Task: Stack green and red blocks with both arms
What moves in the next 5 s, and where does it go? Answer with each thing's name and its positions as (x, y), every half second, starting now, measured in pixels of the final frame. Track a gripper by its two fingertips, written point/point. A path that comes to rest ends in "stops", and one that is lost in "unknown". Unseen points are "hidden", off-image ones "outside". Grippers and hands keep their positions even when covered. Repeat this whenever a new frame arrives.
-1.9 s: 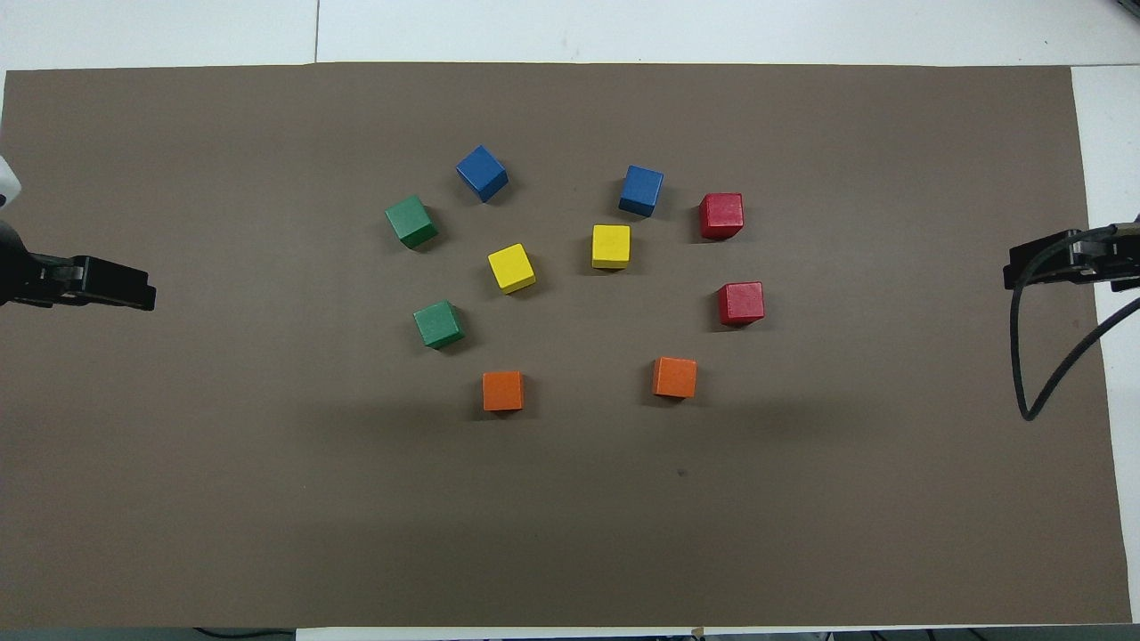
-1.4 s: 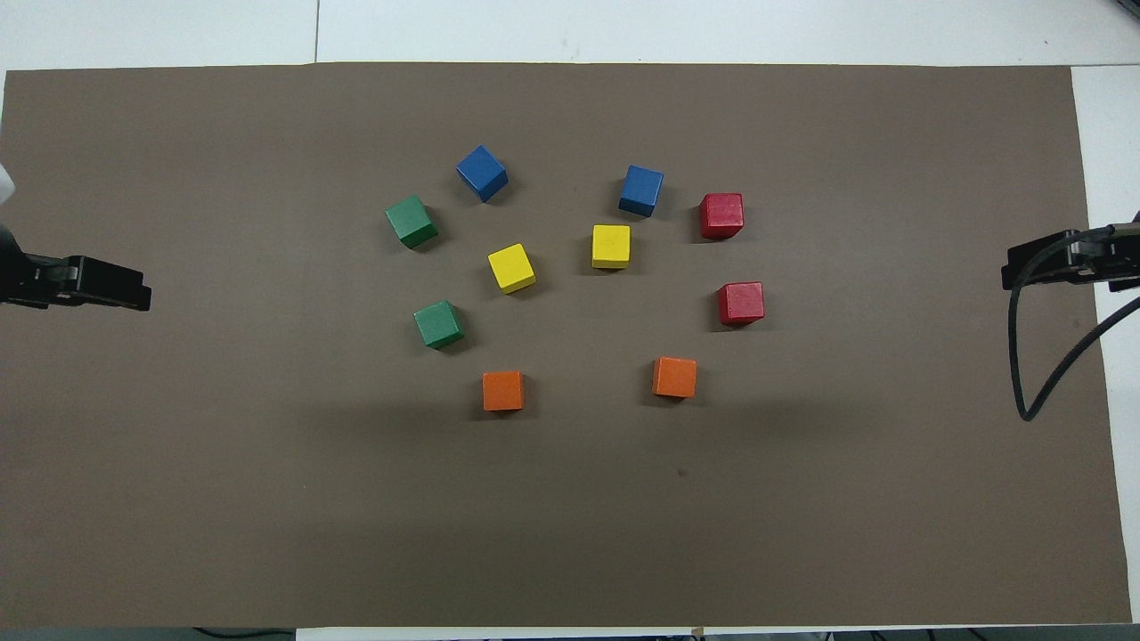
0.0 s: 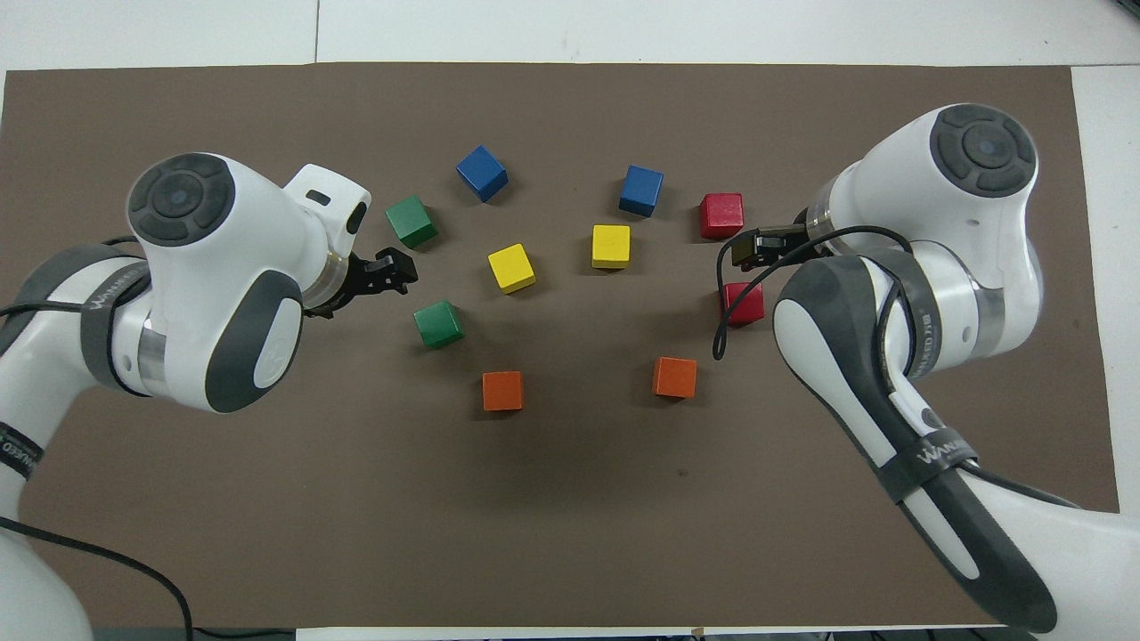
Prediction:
green block: (438, 324) (438, 324) (438, 324) (438, 324) (438, 325) (415, 329) (306, 326) (203, 311) (212, 301) (228, 296) (228, 296)
red block: (741, 303) (741, 303) (741, 303) (741, 303) (741, 303) (756, 293) (831, 259) (894, 251) (886, 256) stops
robot's left gripper: (394, 283)/(326, 306) (453, 298)/(392, 322) (458, 300)/(398, 324) (460, 309)/(403, 335) (462, 308)/(406, 335) (446, 321)/(413, 336) (295, 313)/(255, 320) (220, 309)/(181, 310) (235, 295)/(197, 295) (246, 293)/(209, 293) (247, 294)/(211, 293)
robot's right gripper: (819, 261)/(748, 260) (791, 276)/(723, 274) (784, 281)/(719, 279) (778, 289)/(716, 287) (775, 300)/(714, 297) (758, 298)/(723, 297) (888, 252)/(851, 251) (910, 251)/(874, 253) (898, 258)/(864, 262) (911, 258)/(857, 264) (944, 208)/(876, 221)

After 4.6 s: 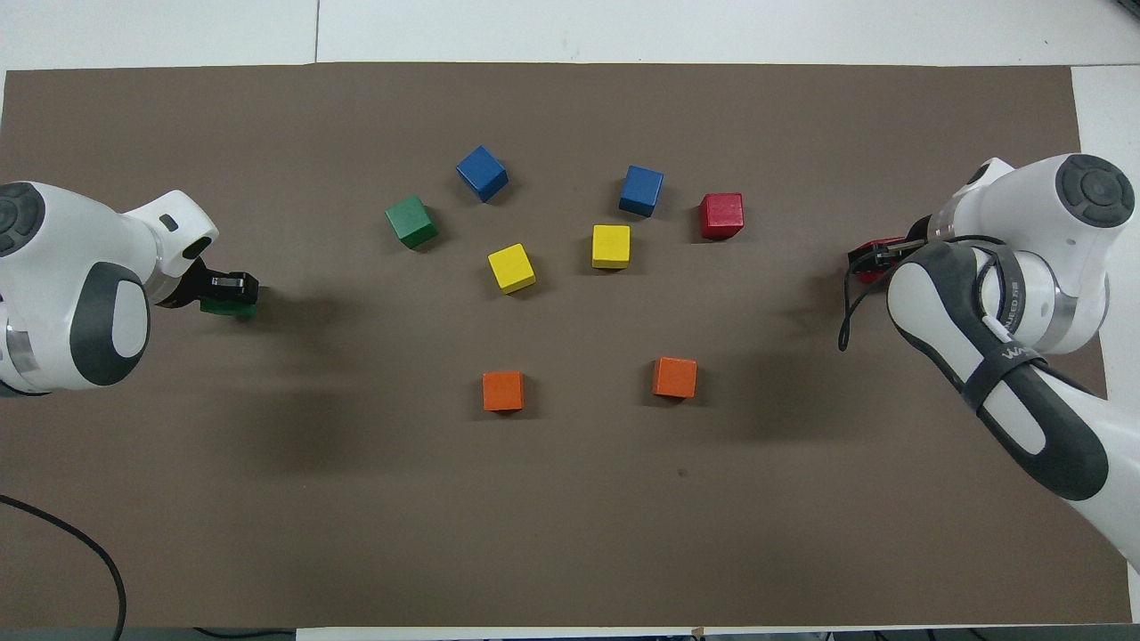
green block: (411, 221) (411, 221) (411, 221) (411, 221) (411, 221) (411, 221) (411, 221) (411, 221) (411, 221) (407, 227) (383, 230)
robot's left gripper: (246, 293)/(209, 292) (247, 294)/(211, 293) (249, 294)/(212, 296) (250, 295)/(214, 298) (258, 288)/(195, 294) (322, 218)/(256, 238) (394, 180)/(336, 208) (425, 184)/(369, 214) (433, 203)/(380, 232) (430, 208)/(390, 231) (404, 213)/(371, 232)
robot's right gripper: (914, 256)/(857, 263) (941, 202)/(871, 216) (839, 176)/(769, 188) (777, 177)/(710, 182) (776, 168)/(708, 169) (764, 171)/(699, 171) (758, 184)/(695, 184) (751, 200)/(690, 201) (751, 209)/(690, 211) (743, 213)/(701, 213) (771, 203)/(734, 202)

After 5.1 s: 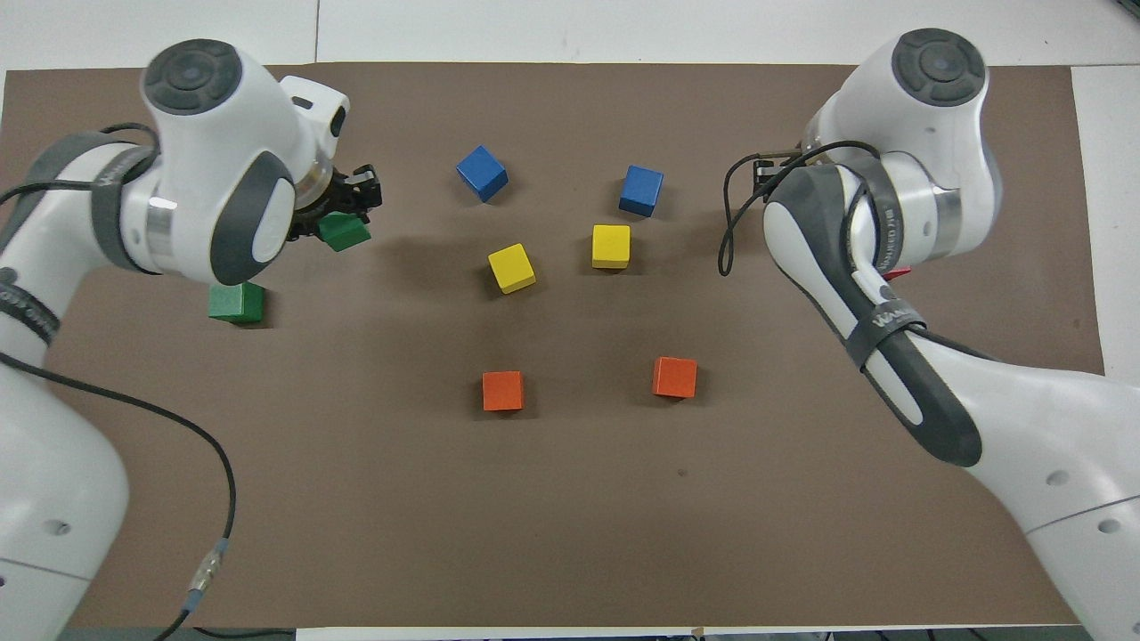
green block: (340, 226) (236, 256) (187, 279) (195, 285) (210, 288) stops
red block: hidden (921, 223) (917, 236) (906, 253) (901, 255) stops
robot's left gripper: (365, 214)/(329, 230) (221, 256)/(178, 259) (212, 277)/(172, 278) (212, 280)/(174, 284) (231, 282)/(193, 284) (227, 284)/(190, 286) (224, 289)/(187, 292) (226, 291)/(189, 294) (229, 293)/(190, 296) (234, 291)/(170, 296) (182, 290)/(108, 294)
robot's right gripper: (806, 192)/(768, 193) (922, 203)/(881, 207) (937, 234)/(898, 238) (926, 250)/(888, 254) (923, 253)/(885, 259) (922, 250)/(884, 256) (921, 251)/(883, 257) (918, 251)/(881, 257) (915, 248)/(878, 255) (920, 248)/(875, 255) (934, 246)/(869, 256)

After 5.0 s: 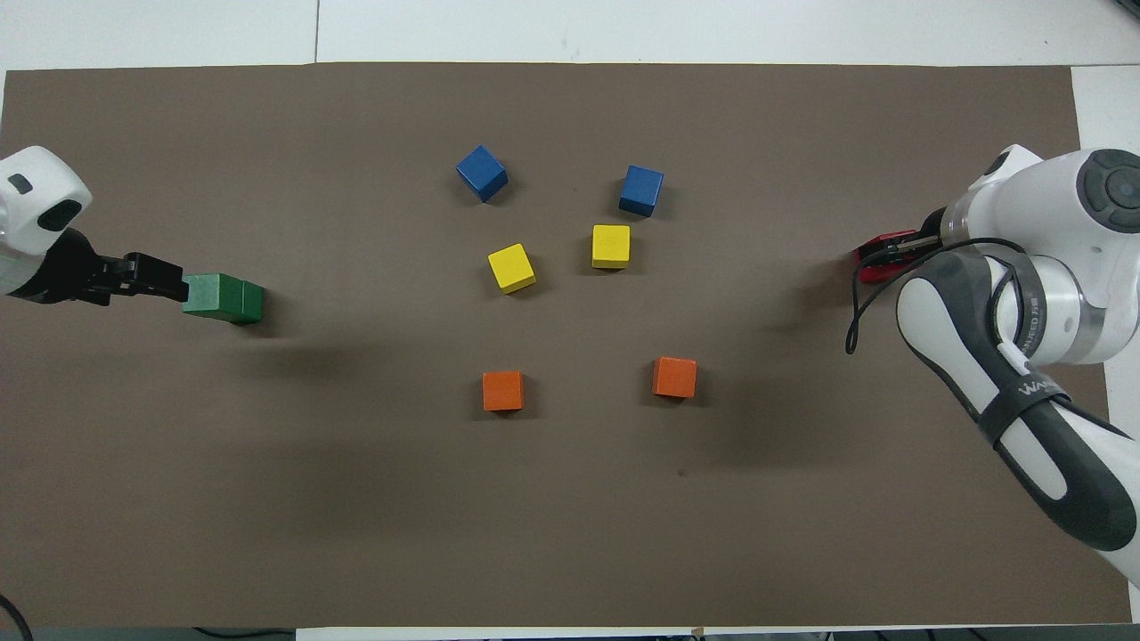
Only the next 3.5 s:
robot's left gripper: (182, 290)/(108, 294) (110, 336)/(22, 341) (90, 345)/(0, 352) (117, 325)/(25, 327) (123, 328)/(32, 330) (138, 325)/(48, 325) (138, 319)/(48, 319) (133, 312)/(42, 312)
robot's right gripper: (934, 246)/(869, 256) (939, 244)/(873, 254) (949, 227)/(882, 236) (984, 201)/(909, 210) (1042, 232)/(956, 241) (1064, 265)/(974, 275) (1071, 271)/(980, 280) (1101, 270)/(1005, 279)

